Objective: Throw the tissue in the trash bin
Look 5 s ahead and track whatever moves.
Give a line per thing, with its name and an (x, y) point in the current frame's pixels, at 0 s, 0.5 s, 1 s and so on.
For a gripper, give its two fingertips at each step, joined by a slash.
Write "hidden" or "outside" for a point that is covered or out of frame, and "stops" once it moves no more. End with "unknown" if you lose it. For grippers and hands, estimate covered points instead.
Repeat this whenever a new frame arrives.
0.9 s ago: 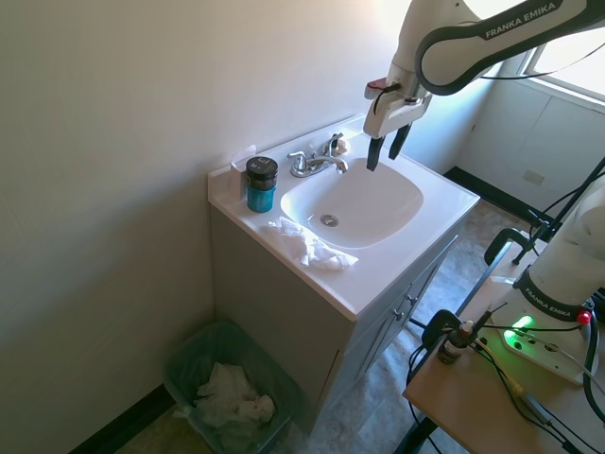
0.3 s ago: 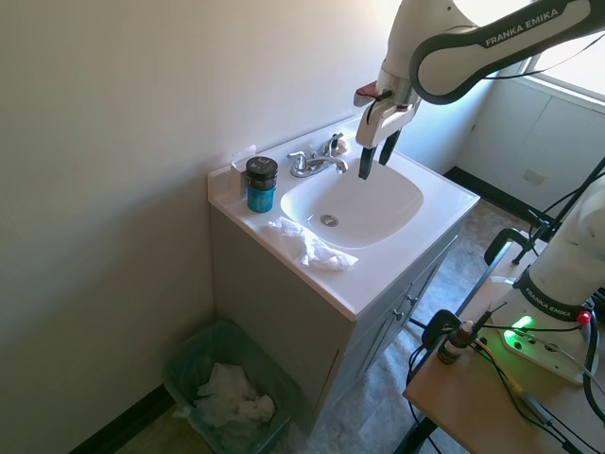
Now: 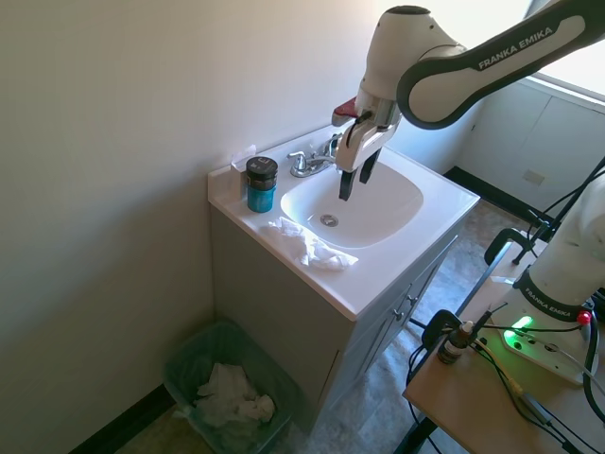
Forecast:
crumpled white tissue: (310, 245) (310, 245) (312, 244) (314, 245) (314, 245) (312, 244) (293, 254) (264, 288) (261, 318) (258, 330) (256, 333)
gripper: (360, 184)/(343, 200) (329, 214)/(309, 234) (320, 228)/(300, 247) (317, 235)/(299, 253) (314, 239)/(305, 248) (309, 240)/(307, 242) (282, 247)/(282, 247) (250, 282)/(250, 282) (250, 311)/(250, 311) (248, 318)/(248, 319) (250, 310)/(240, 323)

